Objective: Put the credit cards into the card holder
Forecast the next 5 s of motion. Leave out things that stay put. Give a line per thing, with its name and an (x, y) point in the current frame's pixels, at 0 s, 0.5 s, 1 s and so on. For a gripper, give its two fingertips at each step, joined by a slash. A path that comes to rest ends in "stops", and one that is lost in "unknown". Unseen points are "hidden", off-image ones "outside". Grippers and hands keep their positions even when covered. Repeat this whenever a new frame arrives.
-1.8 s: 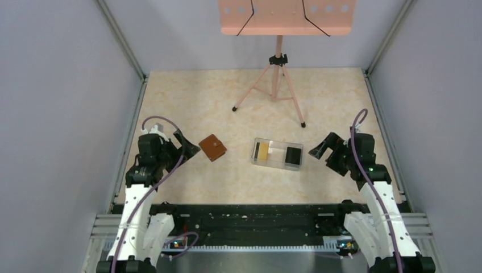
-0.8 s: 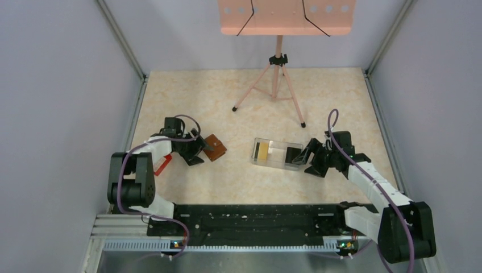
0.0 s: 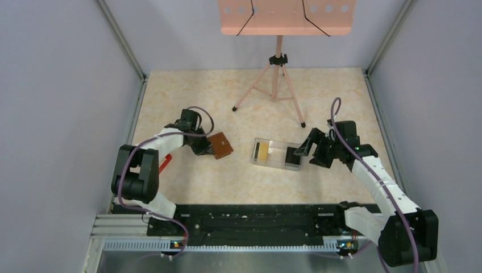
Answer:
brown leather card holder: (220, 146) (218, 157) (216, 169) (220, 172) (227, 168) (238, 165) (250, 174) (252, 174) (253, 171) (245, 167) (239, 168)
robot's left gripper: (213, 152)/(213, 152) (211, 164)/(211, 164) (200, 182)/(213, 174) (210, 177)/(212, 176) (220, 170)/(220, 170) (229, 168)/(229, 168) (240, 175)/(240, 175) (239, 172)/(248, 170) (248, 172)/(248, 172) (240, 167)/(240, 167) (235, 171)/(235, 171)
robot's right gripper: (295, 153)/(309, 161) (287, 155)/(300, 161) (282, 157)/(295, 163) (282, 159)/(295, 165) (278, 161)/(291, 166) (259, 166)/(271, 171) (250, 164)/(260, 168) (250, 164)/(250, 164) (251, 161)/(251, 161) (251, 154)/(265, 156) (240, 168)/(256, 168)

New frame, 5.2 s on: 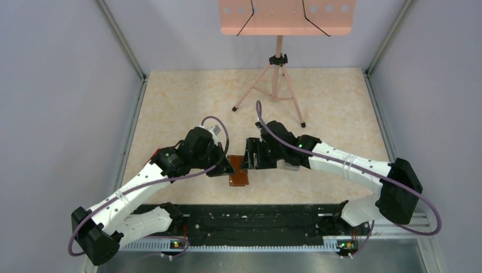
robot's left gripper: (235, 172)/(235, 172) (234, 172)/(234, 172) (233, 173)/(233, 173) (231, 174)/(231, 174) (233, 173)/(233, 173) (237, 174)/(237, 174) (237, 173)/(237, 173) (237, 172)/(237, 172) (237, 173)/(237, 173) (237, 174)/(237, 174) (220, 168)/(235, 165)
robot's right gripper: (241, 168)/(254, 167) (252, 168)/(258, 168) (238, 167)/(250, 166) (239, 172)/(243, 171) (268, 172)/(273, 172) (257, 167)/(272, 167) (245, 177)/(256, 176) (251, 171)/(257, 171) (252, 168)/(256, 168) (253, 172)/(254, 172) (253, 161)/(253, 161)

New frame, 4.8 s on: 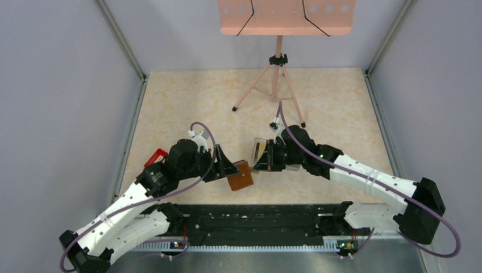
brown leather card holder: (240, 175) (240, 165) (240, 184) (240, 187) (244, 185) (248, 187) (253, 187) (256, 185) (258, 180) stops
robot's left gripper: (227, 174)/(239, 170) (220, 161)/(235, 164) (232, 157)/(242, 173) (238, 165)/(243, 183) (238, 169)/(243, 182) (241, 173)/(241, 173) (247, 171)/(247, 171) (250, 171)/(250, 171) (238, 163)/(245, 167) (235, 175)/(239, 176) (238, 181)/(242, 181)
robot's right gripper: (254, 167)/(254, 167) (251, 162)/(251, 162) (252, 174)/(252, 174) (250, 171)/(250, 171) (248, 170)/(248, 170) (248, 163)/(251, 161) (260, 165)/(265, 161) (258, 170)/(258, 170) (259, 165)/(259, 165) (262, 159)/(262, 159) (262, 159)/(262, 159)

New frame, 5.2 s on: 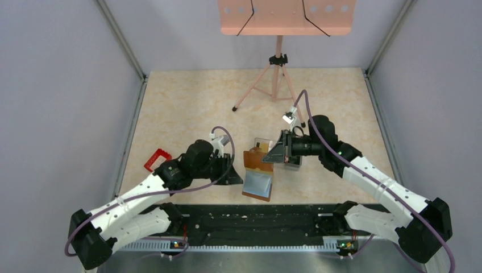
brown leather card holder: (258, 176) (258, 177) (258, 178) (258, 179) (258, 179) (258, 180) (257, 182) (256, 181) (256, 192) (255, 196) (266, 174)
robot's left gripper: (240, 181)/(242, 181) (243, 176)/(245, 176) (238, 179)/(242, 179) (244, 179)/(247, 179) (244, 172)/(249, 172) (241, 169)/(249, 170) (249, 167)/(255, 170) (250, 168)/(250, 168) (254, 179)/(254, 179) (255, 182)/(256, 182) (253, 157)/(262, 161)
robot's right gripper: (262, 159)/(262, 159) (262, 161)/(262, 161) (262, 161)/(262, 161) (263, 162)/(263, 162) (262, 163)/(262, 163) (262, 163)/(262, 163) (261, 164)/(261, 164) (260, 163)/(263, 165) (263, 170)/(272, 166) (261, 188)/(261, 187) (275, 169)/(275, 169)

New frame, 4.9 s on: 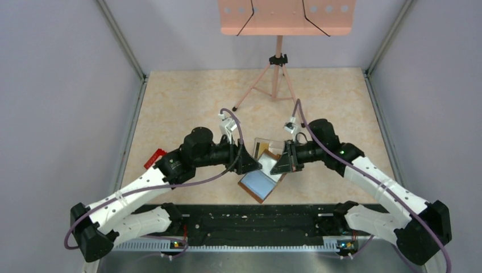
brown leather card holder: (263, 176) (291, 158) (296, 159) (297, 159) (297, 158) (297, 158) (294, 163) (292, 169) stops
clear plastic tray with cards: (277, 154) (277, 154) (277, 154) (276, 158) (264, 164) (242, 167) (232, 169) stops
robot's left gripper: (253, 160)/(262, 165) (240, 151)/(251, 149) (248, 156)/(255, 155) (252, 156)/(252, 156) (239, 160)/(239, 160) (215, 167)/(215, 167) (204, 171)/(207, 170) (204, 168)/(214, 165) stops
robot's right gripper: (271, 172)/(271, 172) (301, 157)/(301, 157) (305, 159)/(305, 159) (304, 159)/(305, 159) (305, 157)/(305, 157) (304, 157)/(305, 157) (300, 163)/(300, 163) (298, 168)/(298, 169) (298, 168)/(306, 175) (306, 161)/(319, 170) (299, 165)/(299, 165)

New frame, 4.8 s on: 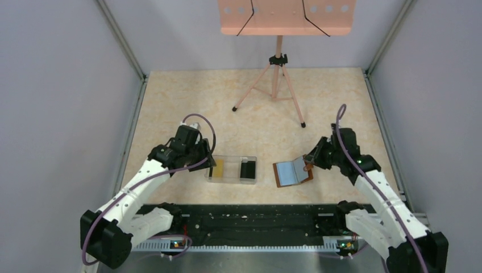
robot's left gripper: (205, 166)/(215, 164) (209, 167)/(218, 165) (210, 168)/(219, 165) (224, 165)/(227, 165) (276, 163)/(276, 163) (278, 174)/(278, 174) (273, 168)/(276, 169) (244, 156)/(250, 155) (226, 166)/(234, 165) (232, 172)/(238, 171) (241, 172)/(241, 172)
robot's right gripper: (305, 158)/(306, 159) (306, 176)/(306, 176) (302, 170)/(302, 170) (299, 172)/(299, 172) (298, 172)/(298, 172) (302, 173)/(302, 173) (300, 173)/(301, 174) (294, 166)/(299, 169) (274, 169)/(282, 174) (255, 168)/(260, 171) (255, 168)/(256, 169)

